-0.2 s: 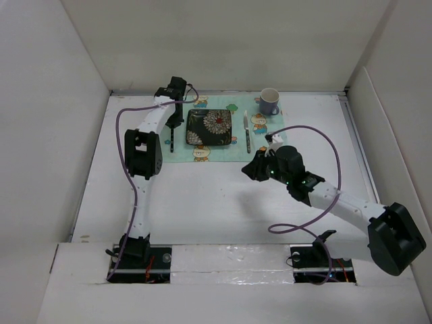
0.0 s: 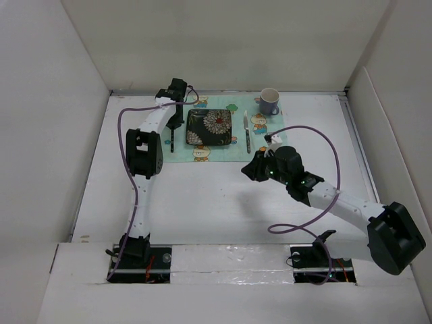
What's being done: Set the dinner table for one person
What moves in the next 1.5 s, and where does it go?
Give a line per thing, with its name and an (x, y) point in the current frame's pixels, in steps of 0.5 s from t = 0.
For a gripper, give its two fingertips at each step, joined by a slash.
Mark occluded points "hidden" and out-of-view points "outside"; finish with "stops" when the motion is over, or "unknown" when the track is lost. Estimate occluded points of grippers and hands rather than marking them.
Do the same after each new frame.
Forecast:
robot's left gripper: (171, 128)/(174, 128) (169, 127)/(177, 127) (163, 103)/(175, 100) (130, 139)/(155, 134)
robot's right gripper: (241, 170)/(243, 169) (242, 169)/(244, 169) (248, 162)/(248, 162) (283, 132)/(298, 130)

